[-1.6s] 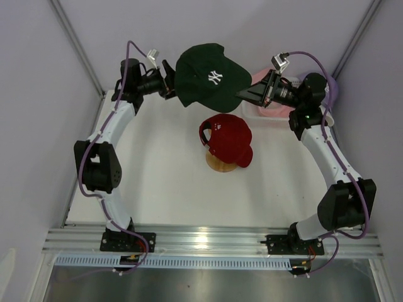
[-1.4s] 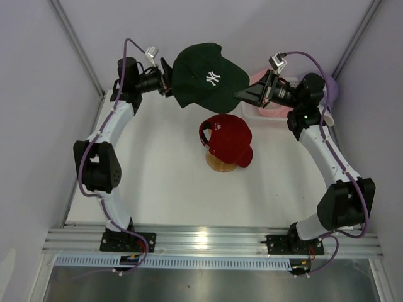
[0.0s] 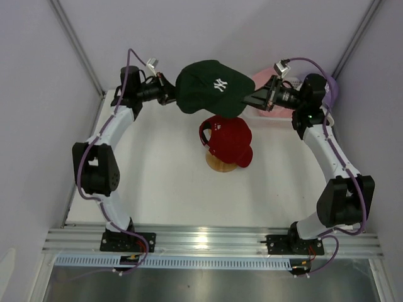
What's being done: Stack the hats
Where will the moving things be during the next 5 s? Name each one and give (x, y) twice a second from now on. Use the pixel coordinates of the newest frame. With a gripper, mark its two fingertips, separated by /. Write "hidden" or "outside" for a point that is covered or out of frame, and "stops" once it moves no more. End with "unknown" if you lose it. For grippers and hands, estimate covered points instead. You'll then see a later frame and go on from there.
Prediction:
dark green baseball cap: (214, 89) (227, 108) (241, 127) (238, 131) (236, 131) (235, 132) (231, 132) (227, 133) (222, 134) (220, 132) (217, 130)
red baseball cap: (227, 140) (227, 140) (227, 141) (223, 140) (222, 140) (221, 139) (220, 138) (219, 137) (216, 136) (215, 134) (214, 133)
wooden hat stand: (222, 156) (222, 156) (222, 156) (220, 155) (219, 155) (218, 155) (217, 154) (216, 154) (213, 154) stops
robot's left gripper: (187, 95)/(187, 95) (195, 108)/(195, 108) (190, 114)/(190, 114) (187, 115)/(194, 115) (201, 122)/(210, 123) (204, 120)/(204, 120) (196, 114)/(196, 114) (191, 127)/(191, 127) (189, 128)/(189, 128) (186, 131)/(186, 131) (180, 135)/(186, 135)
robot's right gripper: (241, 99)/(241, 99) (271, 124)/(271, 124) (275, 137)/(275, 137) (261, 137)/(261, 137) (260, 137)/(260, 137) (260, 137)/(260, 137) (257, 137)/(257, 137) (254, 143)/(254, 143) (248, 145)/(248, 145) (246, 145)/(249, 150) (253, 110)/(262, 116)

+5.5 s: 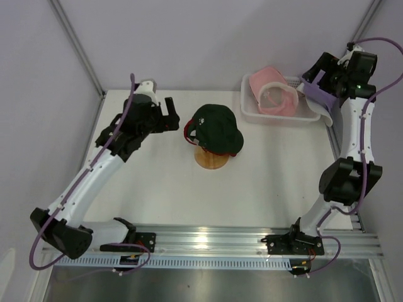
pink baseball cap: (273, 92) (273, 92) (273, 92) (272, 92) (264, 85) (253, 74) (259, 94) (256, 91) (250, 95) (248, 95) (247, 93)
robot's left gripper: (155, 120)/(178, 118) (157, 116)/(179, 116) (155, 110)/(178, 109) (155, 97)/(178, 96) (196, 77)/(218, 90) (223, 80)/(244, 96) (240, 87)/(258, 95) (238, 85)/(254, 95) (235, 79)/(249, 90) (236, 75)/(247, 87) (244, 80)/(244, 80)
robot's right gripper: (304, 76)/(322, 86) (292, 95)/(306, 103) (289, 108)/(299, 111) (293, 106)/(293, 106) (287, 63)/(287, 63) (270, 62)/(270, 62) (261, 65)/(261, 65) (259, 66)/(259, 66) (252, 70)/(252, 70) (246, 69)/(246, 69) (244, 69)/(244, 69)

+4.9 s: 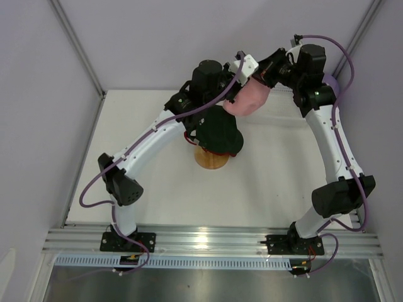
pink baseball cap: (247, 94) (248, 88) (249, 83) (252, 86) (253, 85) (261, 86) (273, 92) (281, 92) (279, 94) (274, 94) (273, 91)
robot's left gripper: (244, 80)/(246, 82) (233, 68)/(233, 68) (244, 58)/(244, 58) (251, 60)/(251, 60) (254, 52)/(254, 52) (271, 53)/(271, 53) (282, 52)/(282, 52) (288, 54)/(288, 54) (293, 57)/(293, 57) (284, 59)/(284, 59) (283, 58)/(283, 58)
robot's right gripper: (244, 69)/(244, 69) (247, 62)/(258, 76) (293, 89)/(305, 102) (264, 125)/(267, 139) (254, 119)/(252, 133) (258, 109)/(255, 122) (275, 114)/(269, 127) (272, 122)/(264, 134) (265, 122)/(256, 134) (256, 117)/(257, 125) (241, 114)/(258, 123)

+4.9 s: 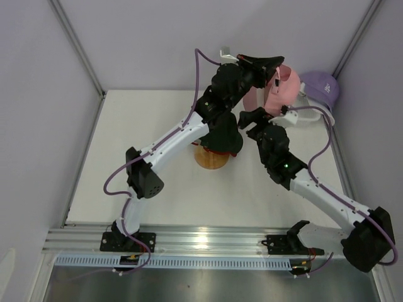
dark green baseball cap: (217, 130) (217, 130) (217, 130) (217, 130) (217, 130) (215, 132) (213, 134) (212, 136) stops
red baseball cap: (213, 132) (213, 132) (213, 132) (213, 132) (213, 132) (212, 134) (210, 137) (209, 139) stops
pink baseball cap: (273, 92) (272, 90) (263, 94) (245, 100) (232, 107) (226, 113) (219, 116) (214, 118) stops
robot's left gripper: (283, 58)/(283, 58) (280, 55)/(280, 55) (252, 71)/(252, 71) (215, 87)/(215, 87) (200, 102)/(200, 102) (196, 113)/(196, 113) (185, 121)/(185, 121) (185, 122)/(185, 122) (188, 126)/(188, 126) (188, 128)/(188, 128) (190, 129)/(190, 129)
robot's right gripper: (242, 112)/(258, 121) (259, 122)/(259, 122) (278, 133)/(278, 133) (263, 128)/(263, 128) (255, 131)/(255, 131) (252, 143)/(252, 143) (250, 156)/(263, 161) (245, 129)/(268, 140) (264, 87)/(288, 97) (274, 135)/(278, 151) (253, 132)/(252, 145)

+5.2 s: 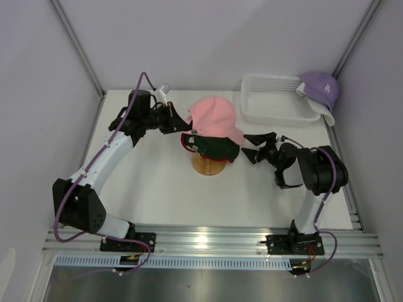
pink baseball cap: (215, 119) (214, 118) (215, 122) (219, 122) (225, 115) (230, 107) (227, 124) (223, 131) stops
robot's left gripper: (190, 128)/(190, 128) (190, 128)/(190, 128) (190, 129)/(190, 129) (191, 118)/(191, 118) (191, 120)/(191, 120) (196, 102)/(196, 102) (192, 122)/(192, 122) (191, 128)/(191, 128) (187, 137)/(187, 137) (187, 132)/(187, 132) (182, 114)/(190, 111)
robot's right gripper: (245, 135)/(243, 147) (243, 124)/(241, 132) (242, 123)/(242, 123) (249, 111)/(249, 111) (254, 114)/(254, 114) (265, 101)/(265, 101) (262, 125)/(262, 125) (253, 138)/(253, 138) (245, 144)/(245, 144) (241, 141)/(241, 141) (246, 139)/(246, 139)

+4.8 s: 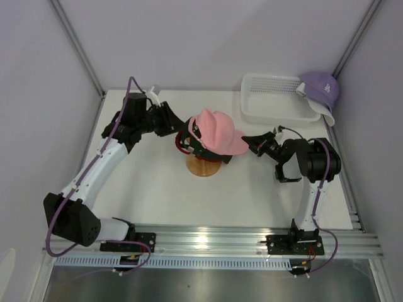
robot's left gripper: (183, 128)/(187, 126) (183, 114)/(192, 112) (198, 133)/(204, 129) (195, 131)/(200, 128) (204, 134)/(209, 131) (204, 136)/(208, 133) (205, 132)/(207, 129) (200, 127)/(201, 124) (198, 122)/(201, 116) (193, 128)/(197, 121) (201, 124)/(204, 118)

